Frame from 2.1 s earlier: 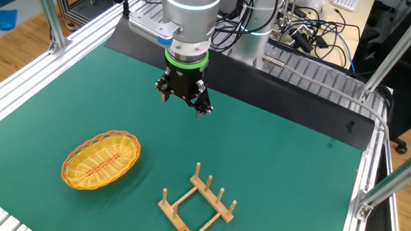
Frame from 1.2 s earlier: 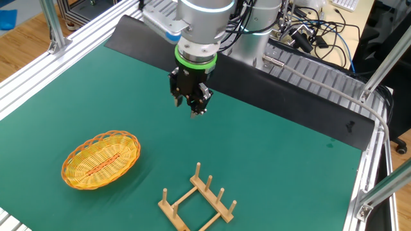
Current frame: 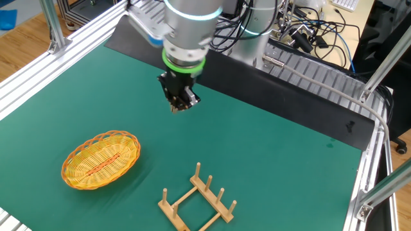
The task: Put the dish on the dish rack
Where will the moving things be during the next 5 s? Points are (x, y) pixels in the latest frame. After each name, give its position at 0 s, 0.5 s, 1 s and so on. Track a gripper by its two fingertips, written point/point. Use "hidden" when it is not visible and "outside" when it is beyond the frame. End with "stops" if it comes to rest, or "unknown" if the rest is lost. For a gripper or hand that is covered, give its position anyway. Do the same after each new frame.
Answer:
gripper: (177, 111)/(177, 111) (169, 111)/(169, 111) (162, 106)/(162, 106) (147, 105)/(147, 105) (137, 101)/(137, 101) (137, 102)/(137, 102) (137, 102)/(137, 102) (137, 102)/(137, 102) (136, 103)/(136, 103) (136, 103)/(136, 103) (123, 107)/(123, 107)

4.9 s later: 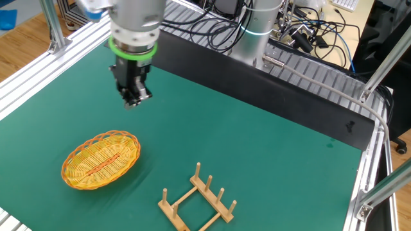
gripper: (123, 107)/(123, 107) (98, 107)/(98, 107) (100, 104)/(100, 104) (100, 105)/(100, 105) (100, 105)/(100, 105) (100, 104)/(100, 104) (99, 103)/(99, 103) (95, 106)/(94, 106) (95, 109)/(92, 105) (90, 120)/(81, 111) (91, 129)/(83, 120)

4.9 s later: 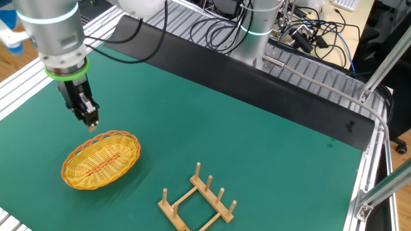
yellow oval wicker dish: (101, 160) (101, 160) (101, 160) (101, 160) (101, 160) (101, 160) (101, 161) (104, 162) (106, 163) (109, 162) (112, 158)
gripper: (91, 127)/(83, 118) (94, 133)/(86, 124) (95, 140)/(84, 128) (95, 144)/(84, 133) (97, 148)/(88, 136) (99, 149)/(90, 139) (98, 148)/(93, 143) (97, 146)/(96, 146) (98, 144)/(98, 143) (99, 141)/(98, 140) (101, 136)/(101, 136)

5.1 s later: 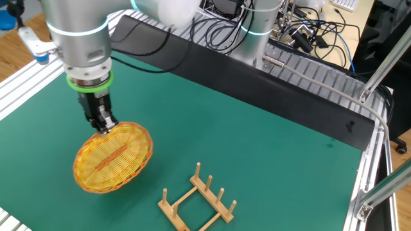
yellow oval wicker dish: (113, 157) (122, 154) (128, 148) (136, 146) (137, 146) (139, 144) (140, 144) (140, 147) (142, 148) (144, 146) (150, 147)
gripper: (105, 134)/(105, 133) (114, 129)/(113, 128) (118, 124)/(117, 123) (126, 122)/(125, 121) (126, 122)/(126, 121) (126, 122)/(126, 121) (126, 122)/(126, 122) (130, 123)/(129, 122) (129, 123)/(129, 122) (134, 123)/(133, 122) (141, 121)/(140, 120)

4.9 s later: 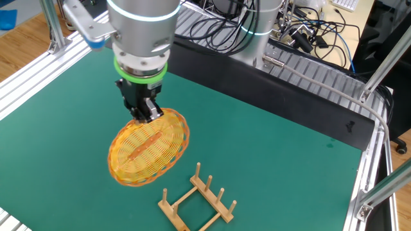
yellow oval wicker dish: (148, 147) (157, 150) (167, 152) (172, 154) (177, 157) (180, 159) (180, 162) (181, 165) (181, 168) (182, 170) (182, 171)
gripper: (138, 121)/(138, 121) (147, 123)/(147, 122) (159, 125)/(158, 124) (170, 126)/(169, 126) (172, 131)/(172, 130) (173, 132)/(172, 131) (174, 135)/(173, 134) (175, 136)/(175, 135) (177, 139)/(176, 138) stops

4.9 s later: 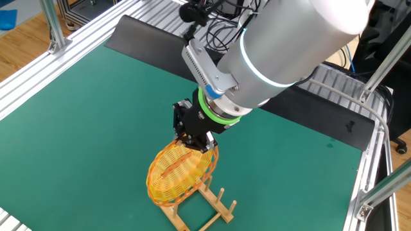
gripper: (177, 141)/(176, 140) (176, 142)/(175, 141) (177, 143)/(176, 142) (180, 146)/(180, 145) (182, 146)/(181, 145) (188, 151)/(182, 140) (191, 153)/(183, 138) (191, 148)/(188, 141) (194, 145)/(193, 144) stops

